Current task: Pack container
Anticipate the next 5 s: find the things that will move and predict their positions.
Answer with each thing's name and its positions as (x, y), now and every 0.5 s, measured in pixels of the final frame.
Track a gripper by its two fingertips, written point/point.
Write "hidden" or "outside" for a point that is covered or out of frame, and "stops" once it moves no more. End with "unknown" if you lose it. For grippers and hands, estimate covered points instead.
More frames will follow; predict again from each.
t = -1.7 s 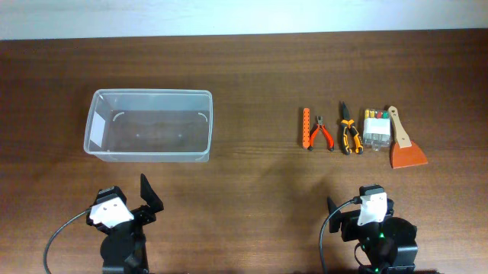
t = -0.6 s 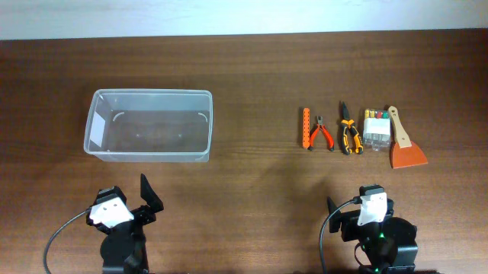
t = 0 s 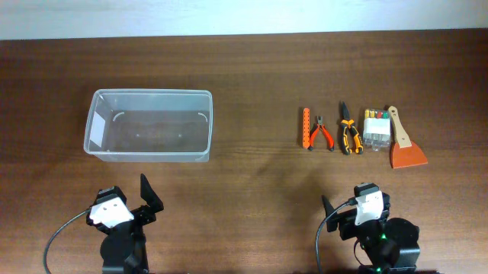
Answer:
clear plastic container: (149, 125) (149, 125) (149, 125) (149, 125) (149, 125) (154, 127) (195, 132) (212, 134) (221, 134) stops
robot's right gripper: (324, 197)/(360, 185) (331, 183)/(369, 169) (323, 79)/(362, 64) (226, 99)/(262, 88) (198, 127)/(228, 121) (209, 132)/(222, 130) (254, 134)/(263, 134) (277, 142)/(285, 141) (276, 149)/(284, 149) (270, 148)/(277, 149) (277, 115)/(295, 116)

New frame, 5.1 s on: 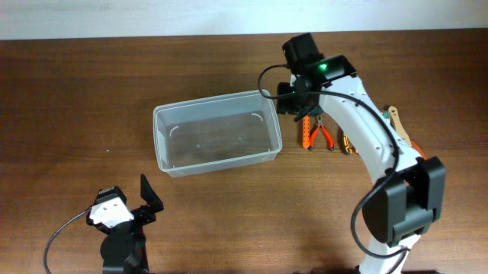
clear plastic container: (217, 133) (217, 133) (220, 133) (226, 133) stops
robot's right gripper: (279, 107)/(298, 108) (272, 105)/(293, 104) (272, 122)/(282, 121) (282, 132)/(285, 133) (276, 125)/(293, 127) (317, 55)/(357, 54) (408, 87)/(445, 93) (401, 124)/(430, 128) (390, 135)/(412, 137) (385, 134)/(402, 135) (391, 137)/(408, 138)

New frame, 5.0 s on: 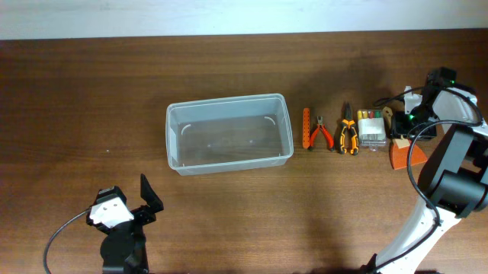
orange scraper with wooden handle: (403, 143) (403, 144) (403, 147) (366, 115) (330, 83) (242, 117) (241, 136) stops
robot's right gripper: (391, 137)/(408, 138) (395, 137)/(404, 138) (397, 139)/(404, 140) (412, 104)/(420, 106) (307, 75)/(315, 71) (233, 118)/(234, 109) (234, 132)/(236, 117) (265, 81)/(285, 58) (375, 84)/(405, 88) (362, 121)/(389, 127) (363, 129)/(380, 132)

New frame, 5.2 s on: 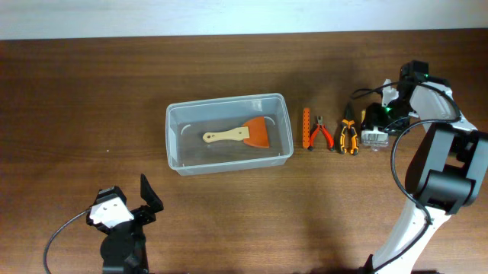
clear case of colourful screwdrivers: (374, 129) (388, 76) (249, 85) (216, 139) (218, 152) stops
yellow and black long-nose pliers: (348, 132) (348, 132) hidden (348, 132) (348, 132) (348, 132) (348, 132) (348, 132) (349, 132) (351, 128) (347, 105)
robot's right gripper: (363, 129)/(380, 132) (373, 74)/(392, 77) (243, 98)/(258, 84) (207, 156)/(210, 138) (210, 159)/(215, 126) (266, 83)/(294, 55) (349, 100)/(378, 106) (350, 134)/(366, 137) (350, 139)/(363, 141) (354, 140)/(360, 141) (361, 108)/(362, 109)

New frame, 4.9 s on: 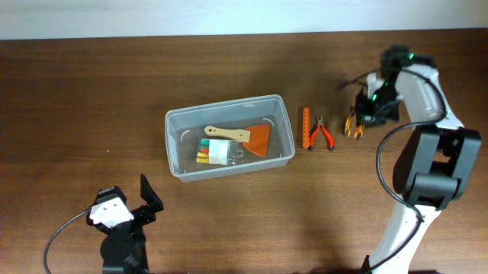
yellow and black long-nose pliers: (356, 115) (312, 63) (225, 132) (222, 134) stops
small red-handled cutters: (321, 135) (321, 135) hidden hidden hidden (321, 135) (320, 135) (319, 135) (316, 135) (329, 135) (299, 95)
robot's right gripper: (359, 123)/(361, 123) (308, 74)/(309, 74) (235, 131)/(235, 129) (232, 132)/(229, 106) (246, 81)/(271, 44) (342, 91)/(372, 95) (329, 138)/(351, 141) (324, 141)/(340, 142) (317, 142)/(325, 142) (329, 147)/(330, 147) (328, 87)/(329, 87)

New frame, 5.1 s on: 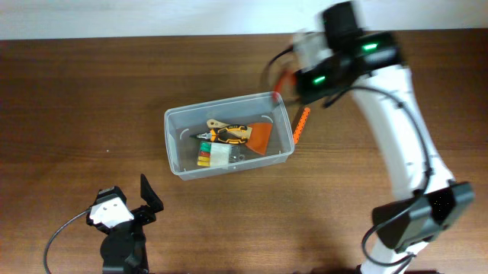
small red-handled cutters: (291, 84) (256, 124) (255, 142) (261, 143) stops
orange bit holder strip: (300, 126) (300, 126) (300, 126) (300, 126) (300, 126) (303, 127) (305, 128) (318, 116) (267, 113) (248, 119) (249, 119)
robot's right gripper: (297, 90)/(298, 90) (234, 125)/(234, 124) (261, 135)/(260, 134) (250, 129)/(259, 97) (308, 66)/(343, 69) (295, 112)/(318, 122) (303, 126)/(310, 130) (316, 118)/(318, 119) (264, 82)/(266, 81) (250, 120)/(250, 118) (238, 125)/(246, 91)

